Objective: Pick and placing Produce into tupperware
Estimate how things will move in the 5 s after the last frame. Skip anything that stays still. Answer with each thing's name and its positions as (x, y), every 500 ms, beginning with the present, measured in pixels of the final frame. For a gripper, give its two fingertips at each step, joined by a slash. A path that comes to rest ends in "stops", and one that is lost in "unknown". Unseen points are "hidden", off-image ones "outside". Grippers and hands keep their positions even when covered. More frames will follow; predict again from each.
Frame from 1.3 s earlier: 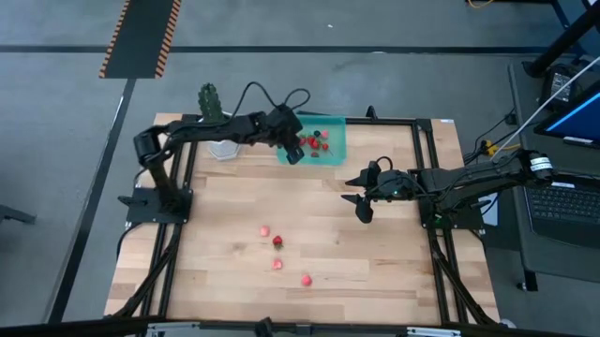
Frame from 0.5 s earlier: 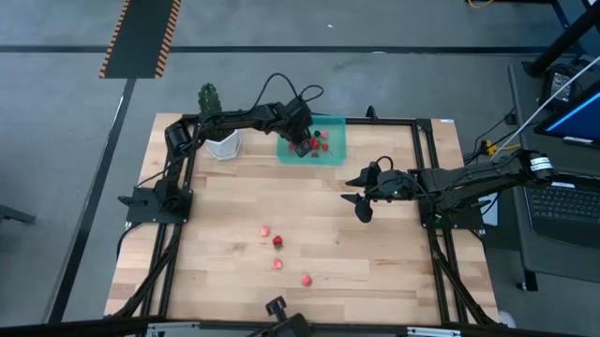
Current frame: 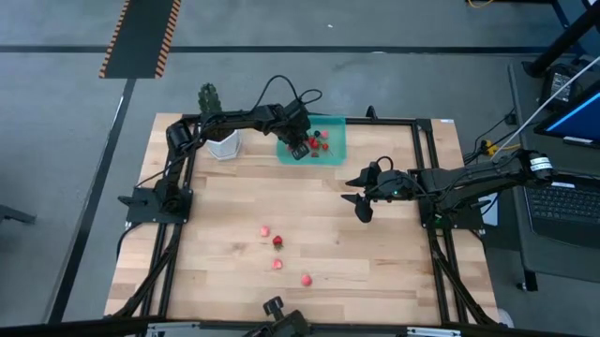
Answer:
robot's left gripper: (302, 143)/(302, 143) (301, 143)/(301, 144) (301, 140)/(303, 144) (302, 141)/(305, 150) (280, 165)/(281, 175) (265, 175)/(266, 187) (235, 197)/(235, 209) (244, 221)/(244, 232) (252, 218)/(251, 229) (245, 228)/(243, 240) (246, 224)/(245, 235)
robot's right gripper: (342, 196)/(346, 184) (342, 196)/(346, 184) (342, 196)/(346, 184) (342, 196)/(346, 184) (342, 196)/(346, 184) (342, 196)/(346, 184) (342, 196)/(346, 184) (340, 214)/(341, 201) (319, 237)/(317, 223) (315, 259)/(311, 245) (311, 275)/(308, 261)

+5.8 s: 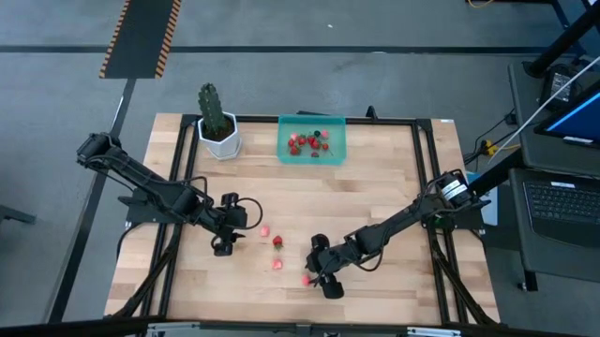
pink strawberry: (307, 280) (307, 280) (307, 280) (307, 280) (304, 276) (310, 251) (313, 192) (321, 151) hidden hidden hidden
robot's left gripper: (247, 224)/(245, 235) (247, 224)/(245, 235) (247, 224)/(245, 235) (247, 224)/(245, 235) (247, 224)/(245, 235) (247, 224)/(245, 235) (248, 220)/(248, 231) (255, 197)/(256, 208) (268, 178)/(269, 189) (267, 171)/(269, 181) (267, 171)/(269, 182)
robot's right gripper: (309, 283)/(306, 269) (309, 289)/(304, 270) (307, 292)/(300, 272) (307, 292)/(301, 274) (304, 284)/(302, 275) (306, 258)/(305, 249) (309, 196)/(312, 188) (316, 153)/(319, 146) (322, 137)/(325, 131) (315, 137)/(318, 132) (320, 140)/(322, 135)

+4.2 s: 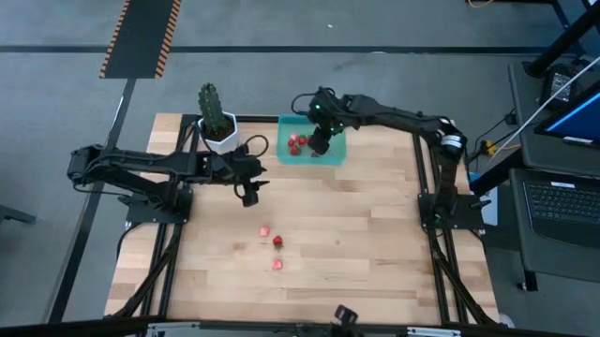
robot's left gripper: (267, 171)/(269, 181) (267, 171)/(269, 182) (267, 171)/(269, 182) (265, 172)/(267, 182) (265, 172)/(267, 182) (265, 172)/(267, 182) (265, 172)/(267, 182) (264, 172)/(266, 183) (264, 173)/(266, 183) (264, 185)/(263, 196) (263, 211)/(260, 225)
robot's right gripper: (319, 134)/(322, 129) (318, 139)/(320, 134) (320, 141)/(323, 135) (321, 144)/(323, 139) (321, 145)/(323, 139) (320, 147)/(324, 137) (323, 146)/(328, 135) (328, 143)/(332, 132) (339, 165)/(342, 152) (343, 195)/(344, 182) (339, 209)/(338, 196)

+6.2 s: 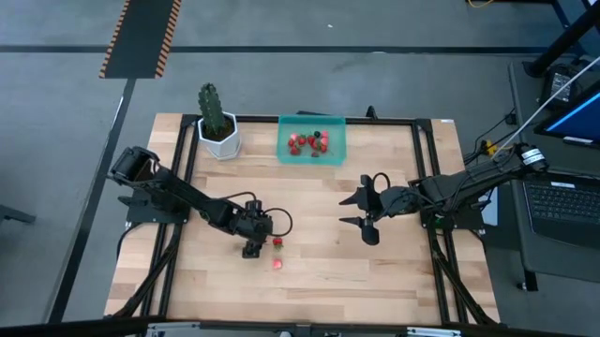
pink strawberry: hidden hidden hidden (280, 209) (296, 166) (297, 140) hidden hidden hidden hidden hidden
robot's left gripper: (267, 224)/(266, 240) (267, 226)/(267, 238) (268, 229)/(268, 234) (282, 211)/(283, 216) (300, 160)/(302, 165) (300, 144)/(303, 147) (297, 143)/(300, 147) (292, 141)/(295, 145) (289, 142)/(291, 146) (290, 143)/(292, 148) (293, 136)/(296, 144)

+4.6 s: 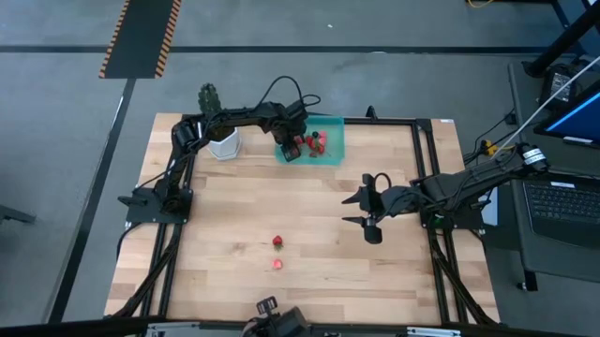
robot's left gripper: (290, 143)/(292, 149) (293, 136)/(296, 145) (278, 149)/(281, 158) (276, 151)/(276, 161) (258, 163)/(256, 175) (245, 198)/(241, 209) (249, 225)/(246, 235) (260, 236)/(258, 248) (268, 250)/(265, 266) (276, 258)/(272, 273) (281, 258)/(278, 274)

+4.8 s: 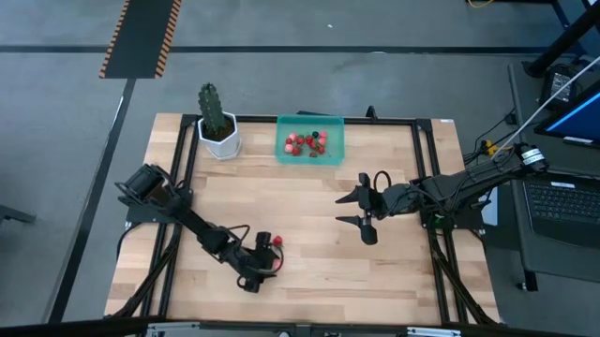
pink strawberry: (277, 264) (277, 263) (277, 262) (280, 259) (286, 244) (292, 189) (298, 156) hidden hidden hidden hidden
robot's left gripper: (280, 258)/(277, 274) (282, 255)/(280, 271) (282, 256)/(280, 269) (282, 259)/(281, 265) (292, 246)/(291, 253) (300, 182)/(301, 188) (298, 153)/(300, 158) (299, 138)/(302, 143) (299, 141)/(302, 145) (292, 136)/(295, 141) (291, 138)/(294, 143)

